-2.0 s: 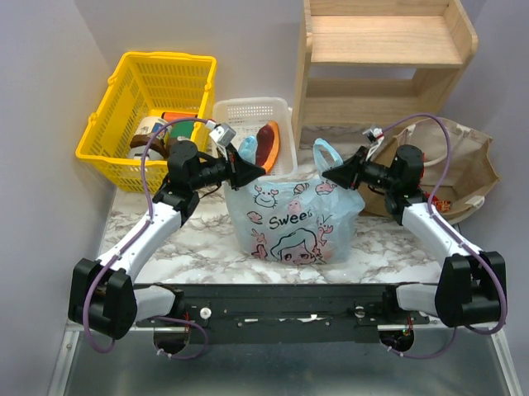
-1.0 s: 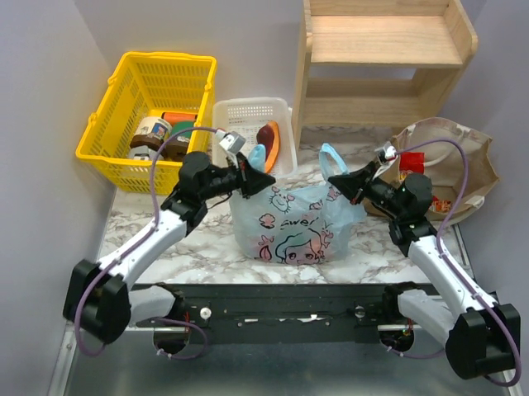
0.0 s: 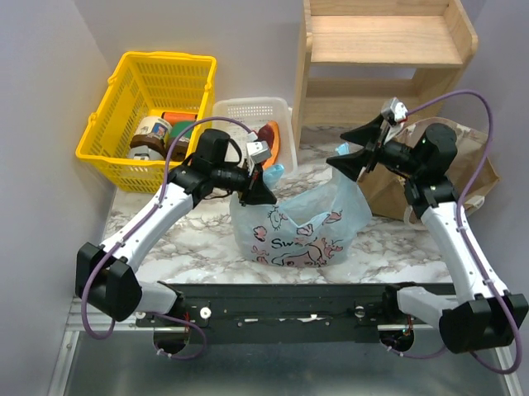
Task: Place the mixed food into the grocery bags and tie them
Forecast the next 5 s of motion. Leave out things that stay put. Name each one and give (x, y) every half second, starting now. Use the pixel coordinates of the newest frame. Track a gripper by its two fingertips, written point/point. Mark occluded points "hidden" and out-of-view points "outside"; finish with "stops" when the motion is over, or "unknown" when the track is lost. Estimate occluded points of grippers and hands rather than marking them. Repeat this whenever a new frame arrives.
light blue plastic grocery bag: (300, 218) (299, 219) (300, 218) (297, 218) (295, 224) stops
robot's left gripper: (278, 201)/(278, 201) (276, 206)/(276, 206) (276, 206)/(276, 206) (289, 182)/(289, 182) (302, 206)/(302, 206) (296, 212)/(297, 219) (300, 209)/(300, 219) (305, 203)/(305, 205) (304, 204)/(304, 206) (302, 210)/(302, 210) (302, 210)/(302, 210)
robot's right gripper: (328, 158)/(341, 136) (335, 160)/(334, 139) (325, 162)/(323, 152) (308, 168)/(308, 168) (287, 181)/(287, 181) (285, 182)/(285, 182) (284, 183)/(284, 183) (283, 180)/(283, 180) (289, 180)/(289, 163) (300, 167)/(303, 152) (298, 181)/(299, 171)

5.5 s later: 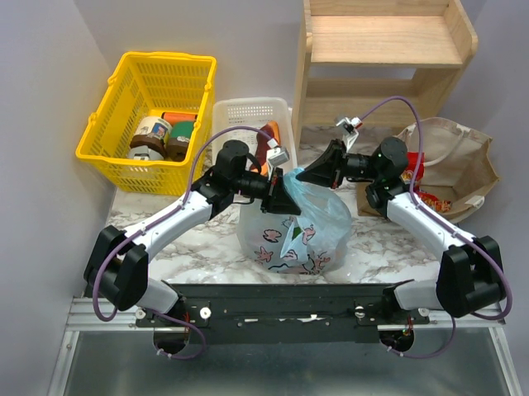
robot's left gripper: (302, 212)/(302, 212) (301, 196)/(304, 211) (305, 189)/(307, 199) (307, 184)/(312, 197) (308, 191)/(310, 196) (306, 195)/(308, 199) (310, 187)/(314, 197) (312, 189)/(314, 194) (308, 194)/(310, 198) (311, 195)/(311, 195) (308, 199)/(308, 199)
robot's right gripper: (297, 175)/(297, 175) (299, 176)/(299, 176) (302, 176)/(302, 176) (304, 178)/(304, 178) (310, 176)/(310, 176) (314, 177)/(314, 177) (309, 180)/(309, 180) (312, 180)/(312, 180) (318, 177)/(318, 177) (310, 193)/(310, 193) (296, 211)/(296, 211)

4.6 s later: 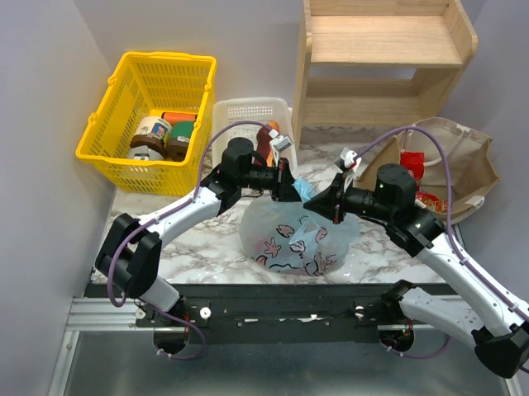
light blue plastic grocery bag: (299, 232) (297, 233) (297, 235) (297, 234) (297, 233) (298, 233) (298, 232) (297, 229) (295, 226) (295, 223) (298, 217)
robot's left gripper: (310, 196)/(310, 196) (306, 200)/(306, 200) (295, 200)/(299, 205) (294, 202)/(299, 209) (305, 200)/(307, 202) (307, 199)/(307, 199) (304, 196)/(304, 196) (302, 194)/(302, 194) (300, 191)/(300, 191) (303, 192)/(303, 192) (285, 184)/(291, 199)
robot's right gripper: (304, 204)/(304, 204) (296, 211)/(296, 211) (300, 217)/(300, 217) (300, 217)/(300, 217) (300, 219)/(300, 219) (303, 226)/(315, 206) (309, 216)/(326, 193) (302, 214)/(319, 192) (321, 194)/(322, 194) (326, 188)/(326, 188) (340, 180)/(340, 180)

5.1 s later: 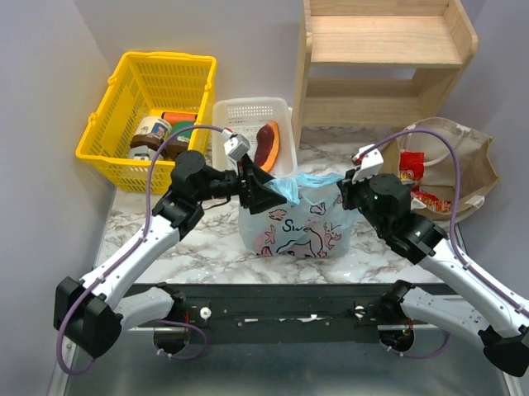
light blue plastic grocery bag: (298, 215) (299, 216) (300, 216) (301, 215) (298, 215) (303, 207) (313, 209) stops
robot's left gripper: (280, 182)/(287, 198) (262, 176)/(276, 190) (246, 174)/(264, 191) (247, 194)/(265, 206) (260, 188)/(271, 196) (268, 177)/(268, 177) (269, 171)/(269, 171) (270, 175)/(270, 175) (270, 175)/(270, 175) (257, 158)/(272, 183) (282, 149)/(294, 174)
robot's right gripper: (340, 180)/(340, 180) (334, 184)/(338, 183) (328, 182)/(349, 160) (297, 182)/(303, 172) (274, 196)/(278, 189) (273, 199)/(282, 177) (280, 182)/(295, 150) (284, 175)/(300, 141) (273, 169)/(278, 154) (281, 149)/(281, 149) (281, 148)/(281, 148)

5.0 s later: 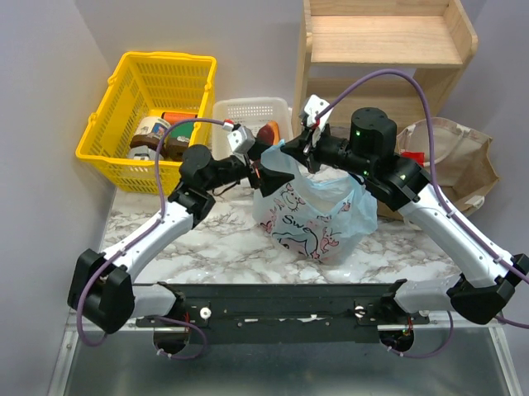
light blue plastic grocery bag: (313, 210) (312, 210) (313, 210) (313, 211) (309, 214) (306, 215) (305, 212) (304, 215) (301, 220) stops
robot's left gripper: (283, 149)/(294, 174) (299, 148)/(309, 171) (306, 159)/(311, 170) (310, 168)/(310, 168) (295, 169)/(295, 169) (291, 174)/(291, 174) (283, 172)/(283, 172) (271, 184)/(271, 184) (300, 201)/(300, 201) (300, 203)/(302, 206) (296, 195)/(305, 211)
robot's right gripper: (281, 148)/(281, 148) (278, 150)/(278, 150) (282, 146)/(282, 146) (288, 146)/(289, 144) (323, 162)/(354, 147) (333, 180)/(362, 169) (351, 177)/(353, 176) (345, 184)/(345, 184) (318, 190)/(318, 190) (311, 193)/(311, 193) (312, 191)/(312, 191)

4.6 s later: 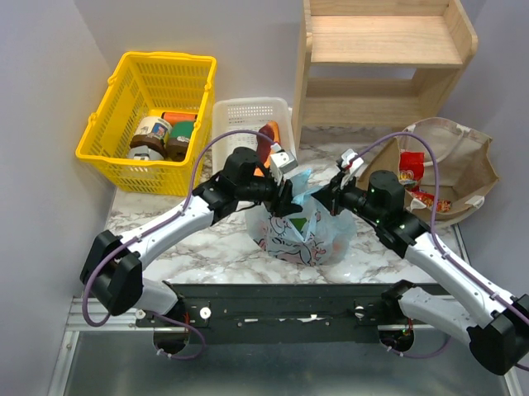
robot's left gripper: (298, 199)/(304, 209) (296, 194)/(305, 212) (301, 191)/(309, 206) (304, 197)/(304, 197) (299, 201)/(299, 201) (297, 198)/(297, 198) (297, 198)/(297, 200) (295, 196)/(295, 196) (298, 199)/(298, 199) (294, 199)/(294, 199) (291, 197)/(291, 197)
robot's right gripper: (312, 191)/(312, 191) (312, 192)/(312, 192) (310, 193)/(310, 193) (307, 200)/(323, 185) (298, 176)/(315, 161) (291, 183)/(299, 175) (296, 179)/(296, 179) (301, 178)/(301, 178) (301, 201)/(301, 201) (299, 193)/(313, 180) (297, 183)/(314, 183)

